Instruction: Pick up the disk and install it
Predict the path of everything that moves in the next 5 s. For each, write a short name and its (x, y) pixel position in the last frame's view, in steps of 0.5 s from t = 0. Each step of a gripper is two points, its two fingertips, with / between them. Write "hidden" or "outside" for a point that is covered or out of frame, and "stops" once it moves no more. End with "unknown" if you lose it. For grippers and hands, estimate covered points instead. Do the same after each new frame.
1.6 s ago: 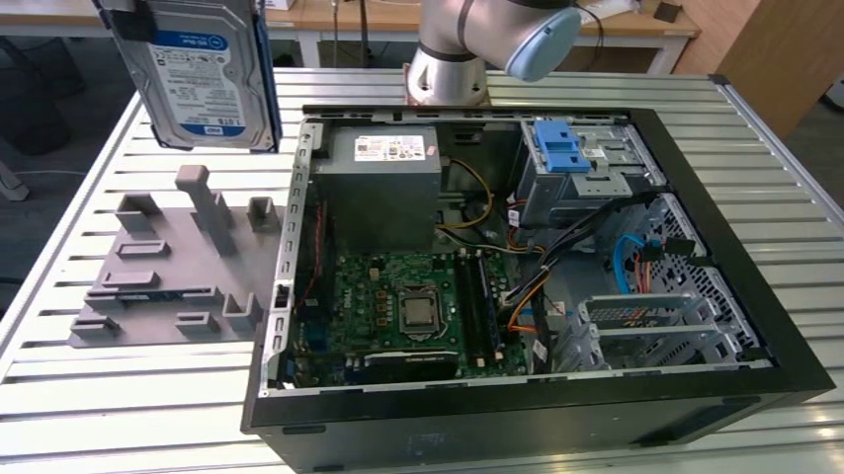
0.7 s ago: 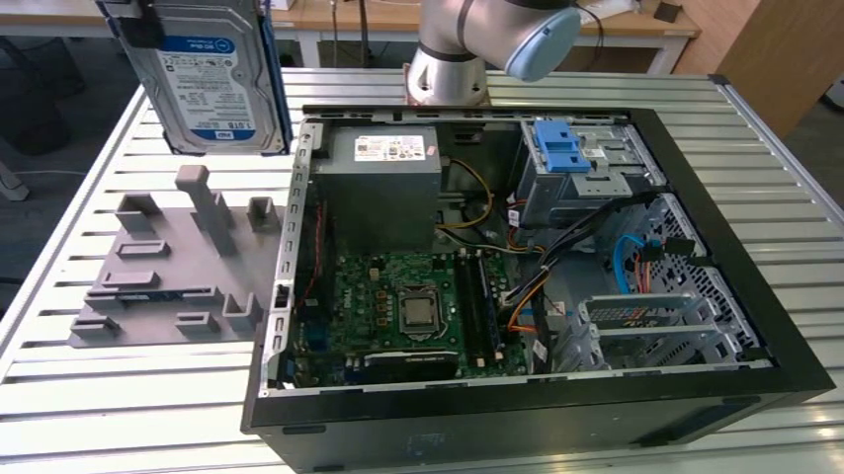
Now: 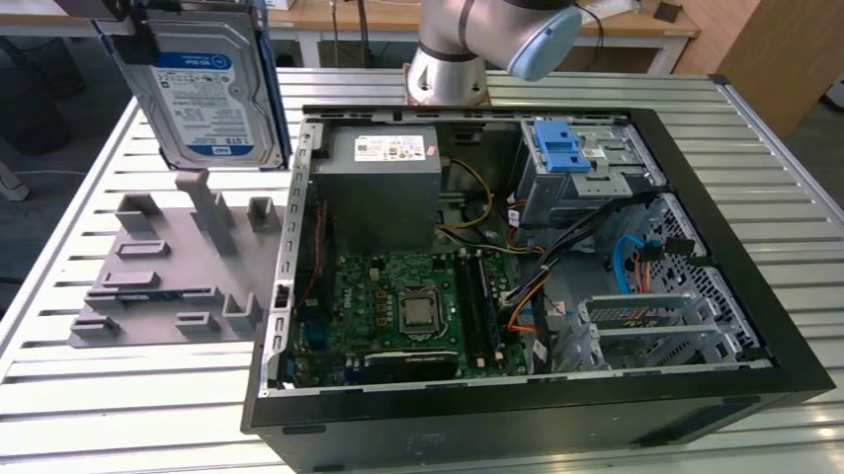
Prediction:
hard disk in blue caddy: (206, 92) (229, 94) (250, 95) (269, 95) (288, 95) (304, 95) (319, 96) (331, 96) (341, 97) (348, 101) (353, 109)
gripper: (156, 46)/(145, 65) (176, 49)/(166, 68) (207, 51)/(198, 70) (229, 51)/(221, 70) (246, 52)/(239, 71) (262, 52)/(257, 71) (278, 52)/(273, 71) (294, 53)/(290, 72) (302, 54)/(299, 73) (306, 58)/(303, 77) (309, 66)/(305, 86)

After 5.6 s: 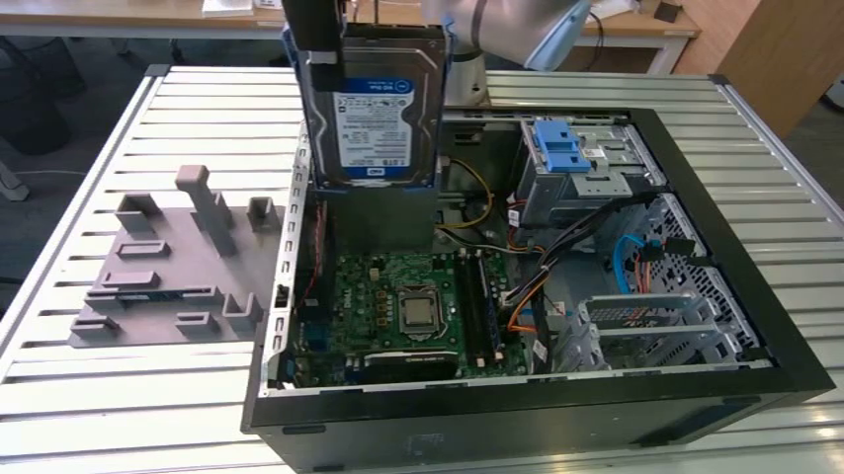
hard disk in blue caddy: (372, 112) (390, 114) (406, 117) (419, 121) (433, 125) (444, 129) (452, 131) (459, 133) (467, 135) (474, 137) (483, 140)
gripper: (330, 70)/(328, 91) (349, 72)/(348, 92) (365, 74)/(365, 94) (375, 79)/(376, 99) (384, 84)/(385, 106) (401, 87)/(403, 108) (408, 88)/(410, 110) (416, 91)/(418, 112) (423, 92)/(425, 114) (430, 95)/(433, 116) (438, 97)/(442, 119)

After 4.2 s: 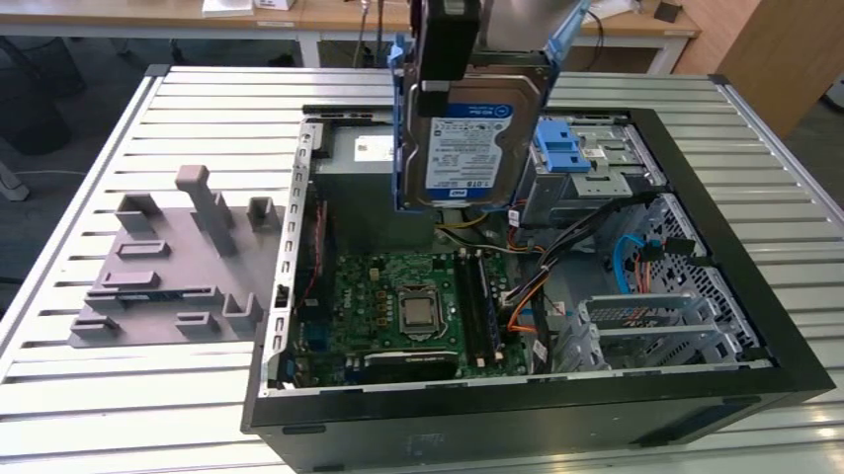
hard disk in blue caddy: (470, 136) (478, 138) (486, 141) (494, 144) (498, 150) (501, 160) (506, 174) (513, 186) (526, 193) (540, 199) (553, 204)
gripper: (426, 93)/(428, 115) (433, 96)/(437, 117) (442, 98)/(445, 120) (451, 101)/(455, 124) (454, 105)/(459, 128) (456, 115)/(461, 139) (459, 129)/(464, 154) (463, 142)/(468, 169) (473, 150)/(479, 178) (494, 154)/(501, 182) (509, 159)/(517, 188)

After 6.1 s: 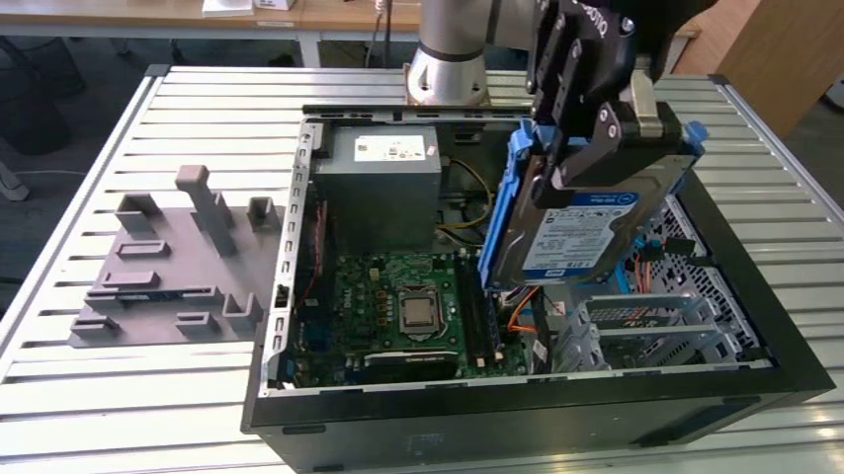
hard disk in blue caddy: (583, 215) (595, 218) (606, 223) (618, 229) (632, 232) (646, 234) (659, 234) (670, 234) (678, 235) (686, 236) (695, 237)
gripper: (535, 172)/(545, 201) (549, 175)/(560, 204) (558, 183)/(570, 213) (571, 188)/(583, 219) (585, 190)/(598, 222) (599, 192)/(613, 223) (618, 193)/(633, 224) (629, 193)/(645, 224) (635, 193)/(651, 224) (645, 194)/(661, 225) (655, 195)/(672, 226)

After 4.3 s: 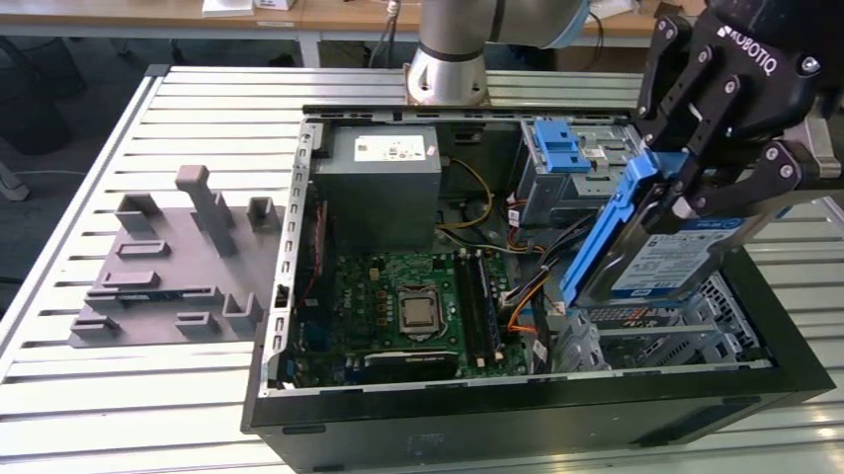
hard disk in blue caddy: (682, 236) (691, 237) (698, 237) (703, 238) (706, 241) (709, 244) (709, 248) (709, 252) (708, 257) stops
gripper: (640, 194)/(656, 225) (651, 195)/(668, 226) (659, 196)/(677, 227) (663, 197)/(681, 228) (666, 200)/(683, 231) (671, 203)/(689, 234) (675, 206)/(692, 237) (674, 210)/(691, 241) (673, 214)/(691, 246) (673, 219)/(691, 250) (672, 222)/(690, 253)

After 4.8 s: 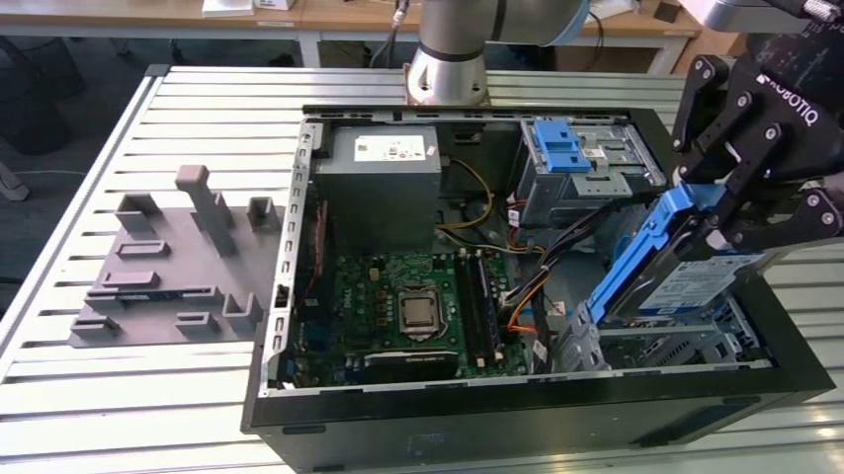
hard disk in blue caddy: (707, 262) (708, 263) (708, 263) (708, 263) (707, 264) (705, 266) (703, 268) (700, 270) (682, 289) (664, 307) (646, 326)
gripper: (672, 221)/(690, 252) (674, 222)/(691, 254) (678, 222)/(696, 253) (679, 223)/(696, 254) (678, 224)/(695, 255) (676, 226)/(693, 258) (674, 229)/(691, 260) (674, 230)/(690, 261) (672, 230)/(690, 262) (666, 233)/(687, 272) (661, 240)/(680, 279)

